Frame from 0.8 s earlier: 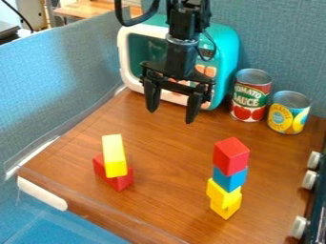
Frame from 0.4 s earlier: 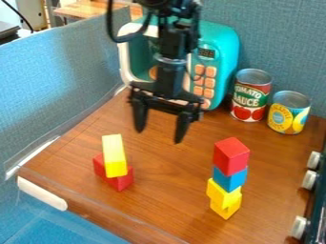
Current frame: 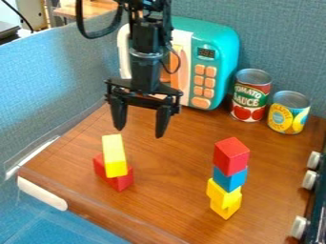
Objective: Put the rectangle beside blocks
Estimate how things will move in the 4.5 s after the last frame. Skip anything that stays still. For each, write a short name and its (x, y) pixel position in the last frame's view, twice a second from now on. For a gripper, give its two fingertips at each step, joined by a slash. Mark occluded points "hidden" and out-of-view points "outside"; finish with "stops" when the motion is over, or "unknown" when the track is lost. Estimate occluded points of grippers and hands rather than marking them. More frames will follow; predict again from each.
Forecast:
yellow rectangular block: (115, 156) (115, 156) (115, 156) (115, 155) (117, 146) (145, 133) (183, 132) (182, 148) (173, 157) (173, 162)
black robot gripper: (119, 130)/(158, 138) (98, 132)/(139, 137) (93, 149)/(134, 152) (99, 160)/(131, 162) (103, 151)/(133, 153) (132, 137)/(159, 141) (171, 134)/(195, 141) (170, 150)/(193, 158) (161, 159)/(184, 167) (163, 151)/(192, 160)

